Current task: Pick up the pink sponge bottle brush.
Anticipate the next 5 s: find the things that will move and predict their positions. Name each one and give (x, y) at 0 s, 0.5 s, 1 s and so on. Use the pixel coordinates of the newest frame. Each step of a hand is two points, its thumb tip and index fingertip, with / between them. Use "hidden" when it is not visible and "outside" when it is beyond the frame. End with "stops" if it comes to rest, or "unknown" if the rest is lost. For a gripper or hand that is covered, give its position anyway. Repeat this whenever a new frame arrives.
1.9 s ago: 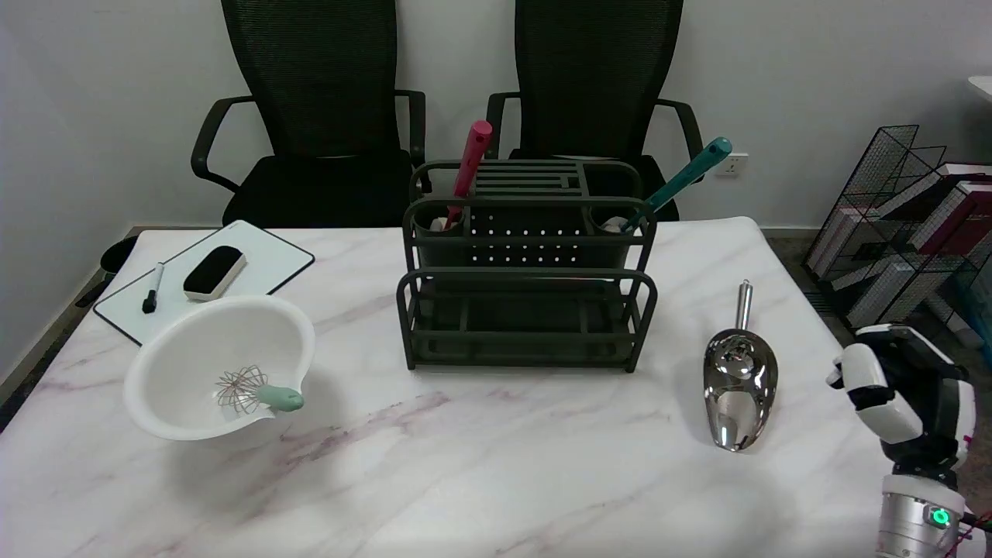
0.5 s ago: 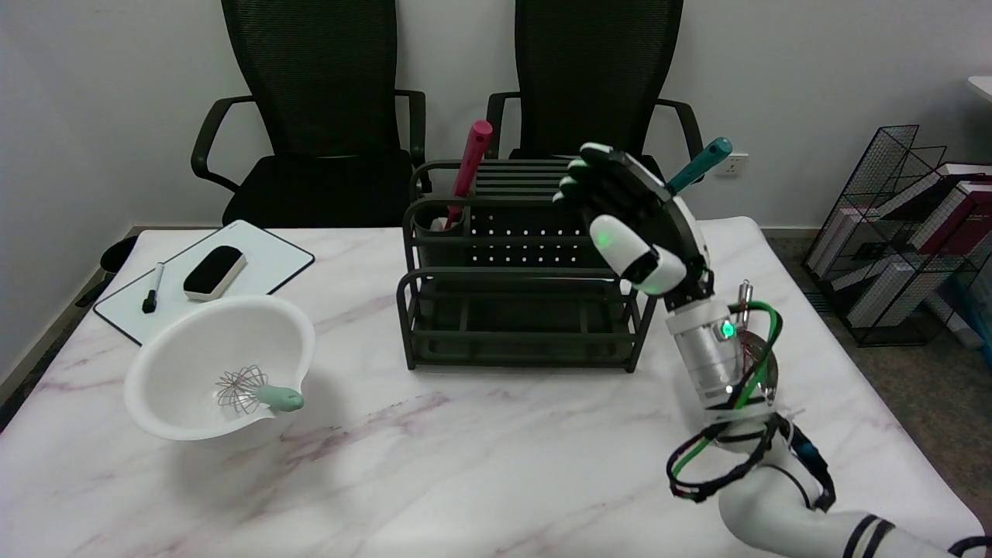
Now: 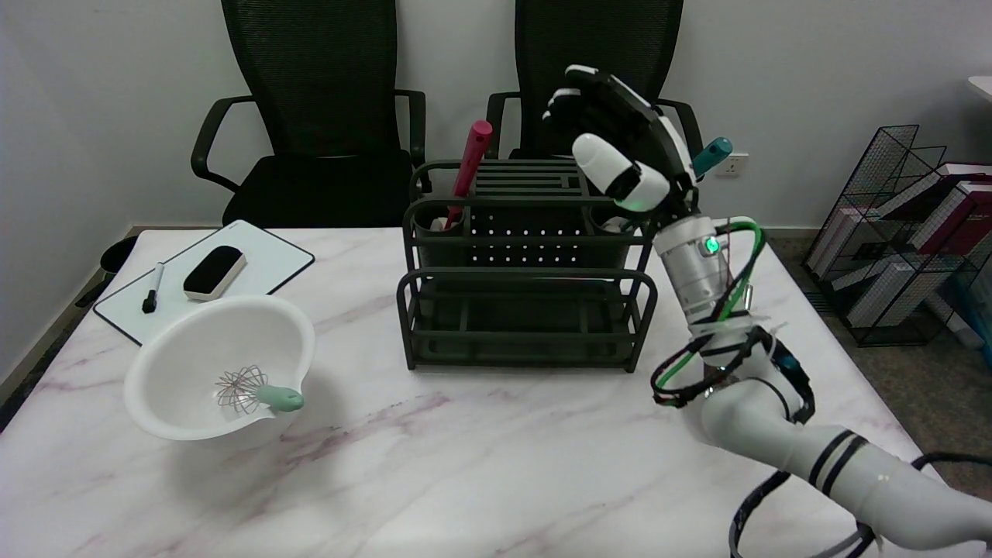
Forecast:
five-fingered robot hand: (577, 141)/(566, 70) (539, 118)/(536, 50) (505, 121)/(506, 58) (471, 124)/(475, 66) (437, 127)/(445, 74) (434, 135)/(428, 81) (431, 129)/(415, 83) (430, 113)/(404, 81) (400, 110)/(408, 80) (405, 126)/(408, 58) (401, 150)/(412, 79)

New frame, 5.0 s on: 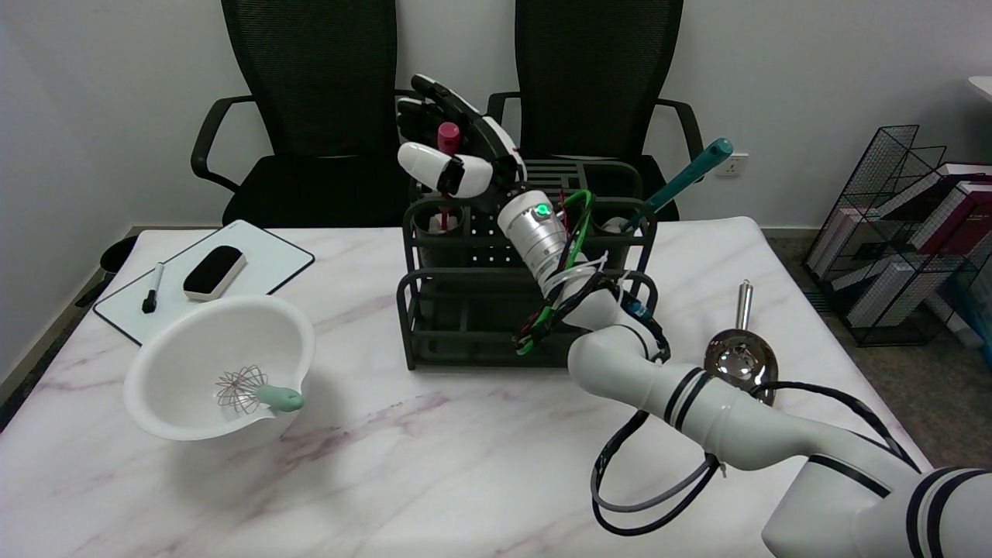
pink sponge bottle brush: (445, 194) (445, 195) (442, 191) (442, 191) (442, 191) (442, 191) (442, 192) (441, 192) (435, 189) (423, 186) (418, 176)
five-fingered robot hand: (401, 150)/(412, 79) (400, 153)/(408, 90) (394, 139)/(389, 124) (391, 132)/(392, 112) (394, 136)/(394, 113) (394, 143)/(406, 127) (389, 138)/(414, 133) (391, 124)/(413, 135) (381, 110)/(402, 129) (355, 104)/(385, 122) (341, 91)/(378, 109)

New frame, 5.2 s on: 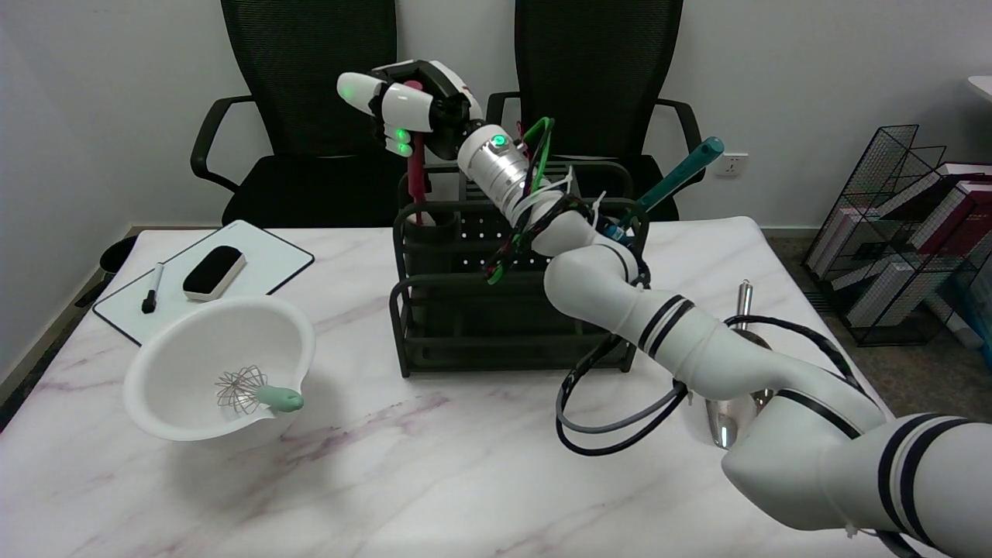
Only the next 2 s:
pink sponge bottle brush: (417, 171) (428, 166) (428, 141) (414, 113) (375, 114)
five-fingered robot hand: (339, 82)/(378, 101) (357, 76)/(394, 96) (358, 40)/(394, 64) outside outside

